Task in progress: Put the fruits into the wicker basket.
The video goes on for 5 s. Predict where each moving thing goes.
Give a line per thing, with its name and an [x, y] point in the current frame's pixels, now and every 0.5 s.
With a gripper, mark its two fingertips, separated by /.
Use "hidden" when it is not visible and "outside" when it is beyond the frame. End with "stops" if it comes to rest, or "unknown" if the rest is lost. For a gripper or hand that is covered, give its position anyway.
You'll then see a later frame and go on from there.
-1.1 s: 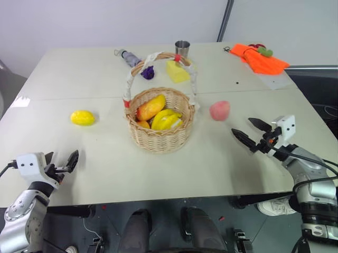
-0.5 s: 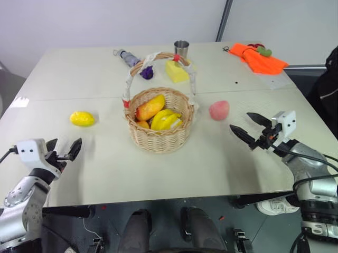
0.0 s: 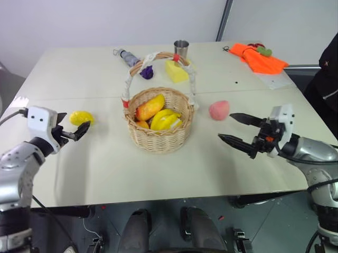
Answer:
yellow lemon: [82, 118] [82, 118] [81, 120] [85, 114] [135, 107] [166, 114] [168, 120] [172, 121] stops
pink peach: [219, 110] [219, 110] [219, 110] [219, 110] [219, 110] [219, 110] [219, 110] [219, 109] [222, 111] [164, 99] [150, 113]
left gripper: [67, 113]/[90, 121] [75, 108]/[90, 122] [80, 112]/[88, 121] [81, 105]/[89, 113] [130, 98]/[138, 108] [158, 106]/[169, 123] [157, 117]/[170, 138] [158, 125]/[171, 147] [134, 119]/[147, 138] [121, 118]/[136, 133] [123, 115]/[138, 132]
right gripper: [218, 134]/[229, 115] [199, 144]/[206, 119] [196, 143]/[204, 117] [196, 141]/[204, 114] [200, 135]/[208, 109] [210, 117]/[225, 102] [215, 106]/[231, 99] [212, 104]/[226, 102] [217, 110]/[230, 99] [152, 98]/[166, 85] [164, 96]/[181, 86]

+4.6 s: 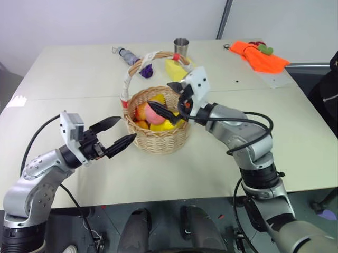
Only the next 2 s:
yellow lemon: [172, 121] [172, 121] [196, 113] [243, 99] [261, 99]
pink peach: [155, 113] [149, 113] [168, 102] [214, 84] [233, 84]
wicker basket: [160, 111] [160, 111] [185, 101] [234, 86] [252, 86]
orange-yellow mango: [150, 108] [150, 108] [175, 98] [225, 85] [243, 85]
yellow banana bunch: [165, 120] [165, 120] [187, 112] [232, 99] [249, 98]
left gripper: [122, 117]/[137, 134] [123, 115]/[138, 132] [126, 115]/[142, 132] [132, 115]/[148, 132] [134, 115]/[149, 133]
right gripper: [147, 102]/[167, 84] [168, 95]/[184, 86] [211, 84]/[223, 82] [261, 74]/[275, 75] [270, 82]/[293, 85]

